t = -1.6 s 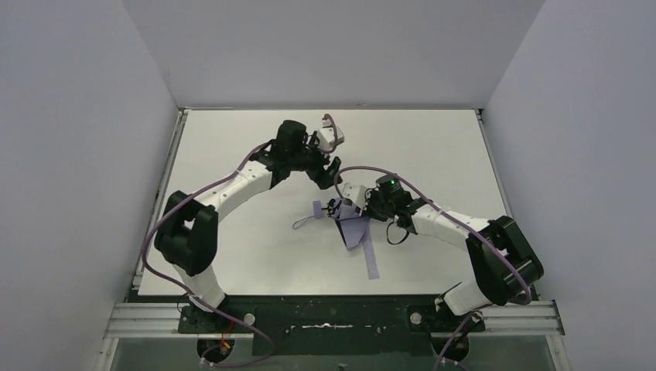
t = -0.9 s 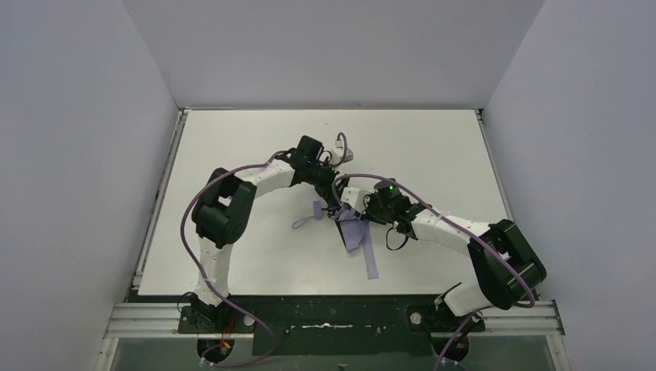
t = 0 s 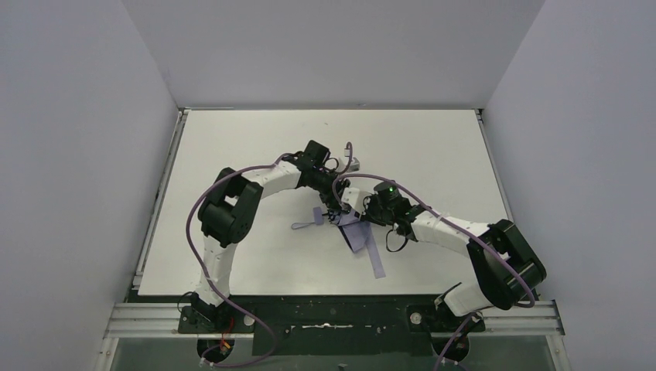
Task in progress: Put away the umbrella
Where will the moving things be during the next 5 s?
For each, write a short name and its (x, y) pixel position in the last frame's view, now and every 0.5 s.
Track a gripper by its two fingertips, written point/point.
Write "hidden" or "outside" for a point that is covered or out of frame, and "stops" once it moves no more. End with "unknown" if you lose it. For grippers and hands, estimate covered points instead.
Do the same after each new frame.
robot's left gripper: (347, 207)/(350, 212) (351, 211)/(353, 217) (351, 215)/(353, 222) (353, 215)/(355, 223) (356, 214)/(357, 223) (356, 214)/(357, 222) (356, 214)/(357, 222) (356, 214)/(357, 222) (341, 220)/(346, 244) (291, 189)/(311, 206) (305, 169)/(322, 182)
robot's right gripper: (370, 212)/(372, 206) (371, 219)/(377, 205) (389, 190)/(406, 178) (422, 166)/(449, 166) (389, 171)/(406, 163) (373, 216)/(378, 201) (372, 224)/(374, 208) (371, 223)/(373, 213) (372, 224)/(374, 213) (369, 225)/(371, 212) (361, 222)/(361, 208)

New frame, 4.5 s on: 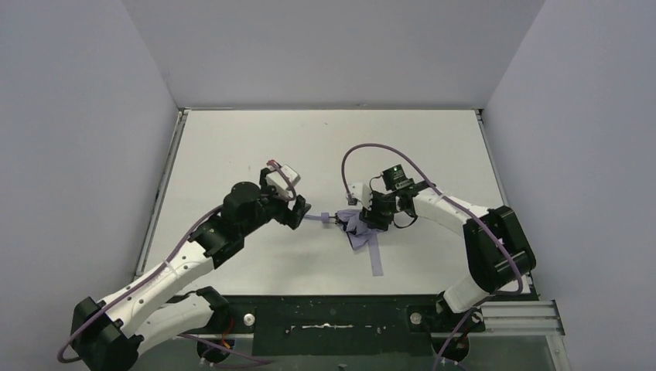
robot's left gripper: (291, 188)/(311, 205) (305, 169)/(323, 182) (324, 190)/(336, 201) (335, 208)/(346, 218) (342, 214)/(347, 220) (341, 216)/(346, 222) (340, 215)/(345, 222) (338, 210)/(342, 219) (340, 209)/(342, 219) (343, 207)/(344, 216) (346, 207)/(345, 214)
robot's right gripper: (369, 225)/(371, 212) (361, 222)/(361, 208) (358, 221)/(358, 207) (358, 222)/(358, 207) (358, 222)/(358, 208) (359, 224)/(360, 206) (366, 216)/(378, 193) (397, 178)/(423, 165) (414, 145)/(440, 142) (377, 181)/(389, 165) (366, 213)/(368, 196)

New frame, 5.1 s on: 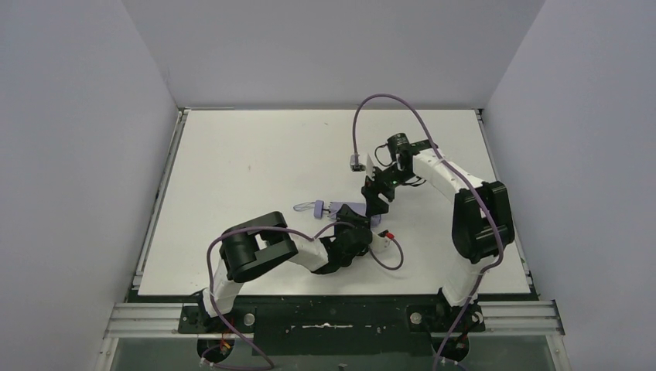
lavender folding umbrella: (347, 212) (347, 212) (346, 212) (344, 215) (340, 215) (338, 218) (338, 218) (338, 220) (338, 222) stops
robot's left gripper: (346, 207)/(346, 215) (346, 208)/(346, 215) (344, 209)/(344, 218) (322, 195)/(331, 208) (287, 164)/(305, 172) (317, 186)/(331, 195) (330, 209)/(340, 219) (335, 215)/(342, 221) (338, 221)/(339, 223) (338, 223)/(340, 225) (338, 227)/(342, 228)
robot's right gripper: (366, 215)/(368, 198) (367, 220)/(368, 206) (366, 219)/(367, 210) (366, 219)/(368, 210) (360, 218)/(361, 208) (358, 218)/(358, 207) (358, 218)/(358, 208) (357, 218)/(357, 208) (357, 219)/(357, 207) (360, 219)/(367, 197) (368, 217)/(388, 212)

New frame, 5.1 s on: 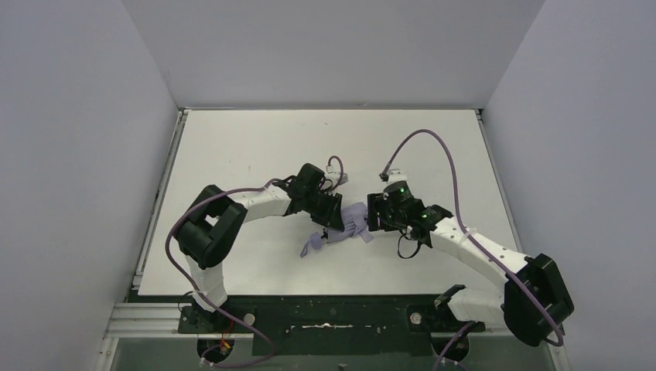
robot's right gripper: (368, 222)/(388, 219) (361, 240)/(378, 234) (359, 235)/(373, 229) (364, 233)/(367, 233) (352, 247)/(354, 246) (364, 252)/(367, 251) (370, 249)/(383, 246) (372, 241)/(386, 248) (366, 239)/(374, 253) (364, 239)/(370, 254) (365, 230)/(370, 245)

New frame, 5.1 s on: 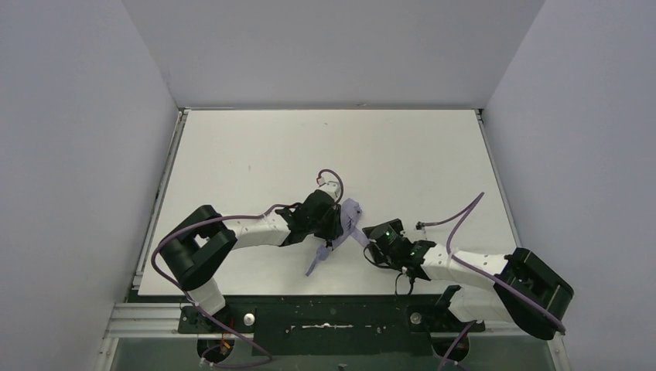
robot's right gripper: (365, 229)/(370, 245) (355, 223)/(360, 238) (354, 218)/(359, 231) (347, 208)/(351, 216) (345, 210)/(353, 218) (346, 208)/(356, 213) (350, 219)/(362, 224) (347, 221)/(358, 227) (342, 228)/(352, 234) (349, 230)/(355, 233) (358, 229)/(360, 229)

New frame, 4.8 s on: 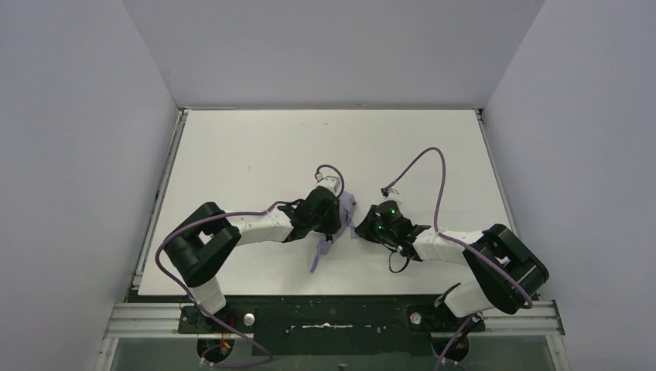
lavender folding umbrella: (337, 221) (337, 221) (337, 221) (337, 221) (338, 221) (342, 223) (350, 228) (353, 231) (352, 230) stops
robot's left gripper: (333, 226)/(338, 227) (333, 226)/(338, 227) (333, 226)/(338, 227) (333, 225)/(339, 226) (333, 225)/(338, 227) (336, 226)/(341, 227) (344, 231)/(349, 233) stops
robot's right gripper: (357, 229)/(360, 230) (356, 229)/(360, 229) (350, 233)/(356, 233) (348, 232)/(359, 233) (355, 232)/(358, 232) (360, 226)/(362, 226) (370, 229)/(373, 229) (377, 232)/(379, 231) (376, 222)/(378, 221) (370, 218)/(371, 216) (366, 212)/(368, 210)

